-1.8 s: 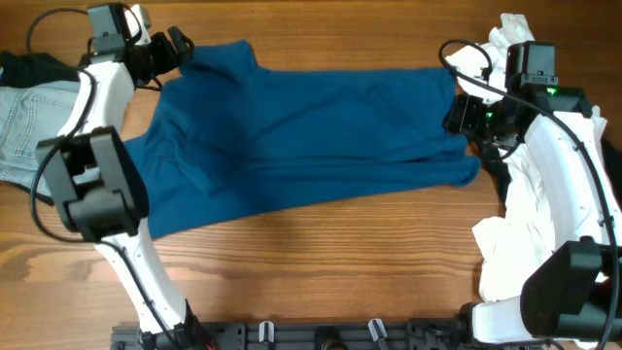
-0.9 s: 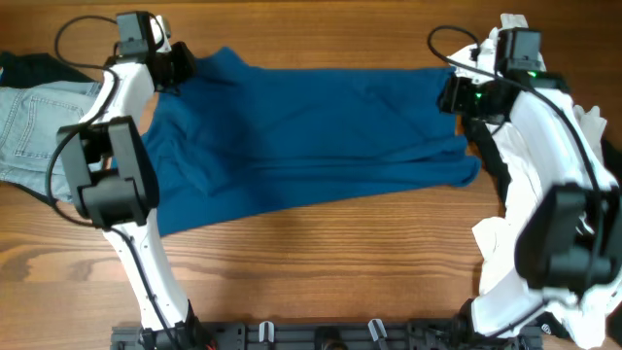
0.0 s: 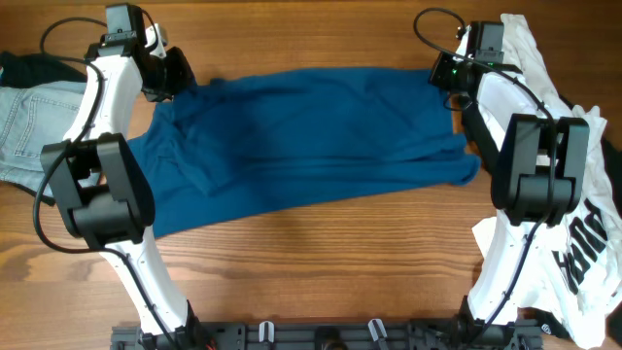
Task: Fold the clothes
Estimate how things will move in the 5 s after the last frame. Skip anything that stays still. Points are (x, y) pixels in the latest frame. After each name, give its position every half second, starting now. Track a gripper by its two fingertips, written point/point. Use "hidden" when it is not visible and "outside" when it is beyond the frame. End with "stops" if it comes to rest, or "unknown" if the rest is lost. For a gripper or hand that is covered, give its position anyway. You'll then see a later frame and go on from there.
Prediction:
blue shirt: (287, 143) (275, 162) (271, 175) (284, 178) (288, 179) (286, 179) (286, 178) (286, 178) (286, 178) (275, 178) (273, 178)
robot's left gripper: (187, 81)/(187, 81) (179, 104)/(179, 104) (180, 159)/(180, 158) (199, 197)/(200, 197) (193, 168)/(201, 166) (197, 189)/(207, 185) (195, 186)/(210, 179) (193, 185)/(212, 176) (194, 178)/(194, 178) (171, 150)/(171, 150) (169, 141)/(169, 140)
robot's right gripper: (437, 73)/(438, 73) (462, 102)/(462, 102) (475, 135)/(475, 135) (478, 151)/(479, 152) (478, 152)/(480, 152) (472, 162)/(488, 166) (442, 121)/(466, 129) (457, 135)/(485, 142) (468, 134)/(468, 134) (457, 130)/(475, 135) (457, 132)/(457, 132)

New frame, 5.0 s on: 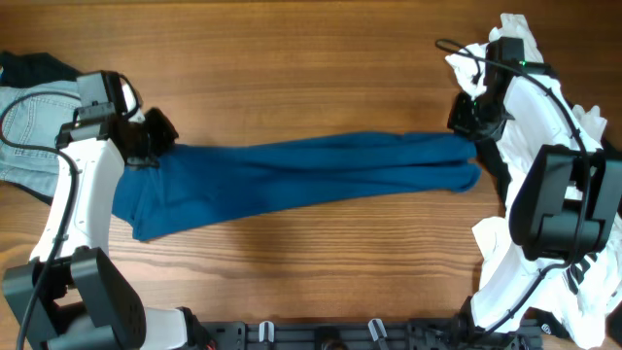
blue shirt: (273, 178) (283, 175) (290, 174) (295, 173) (299, 173) (300, 174) (290, 174) (261, 179) (256, 180) stops
robot's left gripper: (169, 141)/(169, 140) (171, 146)/(171, 146) (169, 191)/(185, 178) (188, 173)/(198, 167) (178, 193)/(190, 186) (170, 200)/(190, 187) (165, 202)/(190, 185) stops
robot's right gripper: (457, 132)/(457, 132) (478, 105)/(478, 105) (475, 165)/(482, 167) (446, 157)/(453, 159) (474, 153)/(495, 160) (453, 167)/(465, 172) (453, 140)/(454, 140) (315, 164)/(320, 162) (342, 145)/(370, 140) (333, 162)/(358, 156) (304, 150)/(309, 148)

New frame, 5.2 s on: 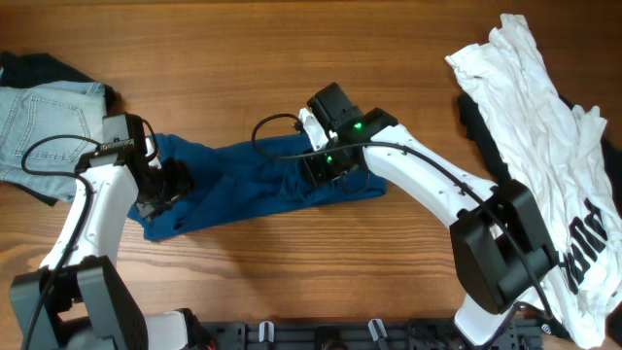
blue shirt: (256, 180) (256, 180) (256, 180) (256, 180) (256, 180) (256, 180) (259, 177) (252, 175) (288, 176) stops
robot's left gripper: (165, 203)/(190, 185) (165, 204)/(191, 186) (165, 204)/(191, 186) (164, 204)/(192, 186) (164, 204)/(192, 185) (141, 187)/(176, 163) (151, 189)/(179, 172) (133, 165)/(135, 164) (285, 154)/(290, 153) (213, 146)/(258, 135) (148, 160)/(187, 130)
robot's right gripper: (304, 177)/(316, 172) (351, 150)/(372, 147) (295, 202)/(319, 187) (302, 191)/(323, 179) (277, 171)/(297, 161) (347, 153)/(371, 148) (345, 152)/(370, 149) (383, 148)/(408, 149) (411, 144)/(438, 146) (346, 162)/(368, 156) (266, 197)/(292, 173)

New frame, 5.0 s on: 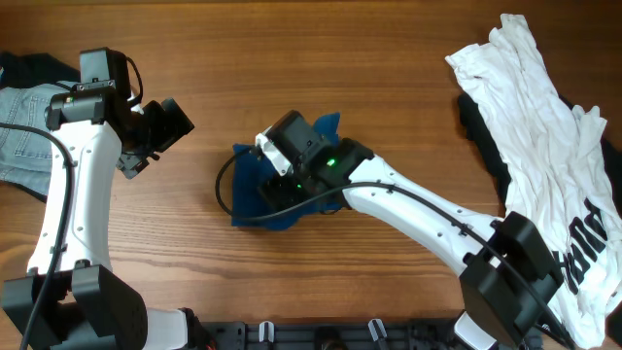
blue shirt: (289, 178) (296, 182) (301, 189) (301, 190) (298, 185) (294, 179) (303, 186) (128, 66) (54, 109) (51, 116) (50, 116)
robot's left gripper: (148, 160)/(187, 130) (148, 159)/(187, 129) (159, 146)/(200, 121) (226, 158)/(264, 150) (208, 218)/(247, 209) (234, 149)/(271, 137) (296, 162)/(298, 162) (121, 56)/(123, 55) (3, 93)/(11, 89) outside/(9, 80) (183, 140)/(227, 132)
robot's right gripper: (266, 197)/(292, 173) (305, 190)/(305, 190) (360, 198)/(369, 198) (336, 211)/(345, 210) (350, 158)/(367, 155) (352, 147)/(379, 143) (352, 147)/(379, 144) (374, 140)/(402, 140) (373, 140)/(402, 140) (359, 137)/(405, 140) (426, 117)/(469, 131)

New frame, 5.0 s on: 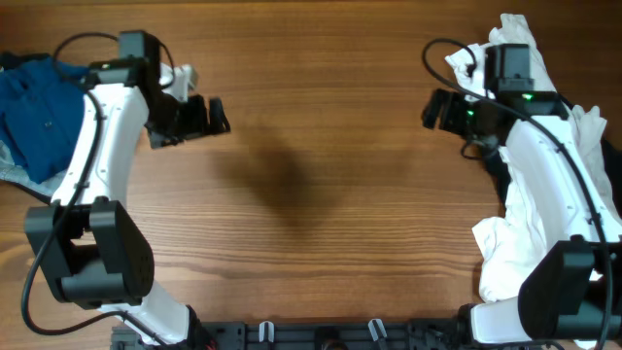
robot's left gripper: (183, 140)/(227, 132) (152, 144)/(205, 138) (150, 171)/(205, 167) (150, 171)/(205, 167) (150, 171)/(205, 167) (150, 171)/(205, 167) (150, 172)/(205, 167) (149, 198)/(205, 194) (164, 186)/(216, 190) stops
robot's right gripper: (426, 117)/(469, 131) (460, 122)/(512, 132) (467, 167)/(520, 182) (471, 170)/(525, 183) (464, 174)/(519, 174) (448, 177)/(497, 178) stops

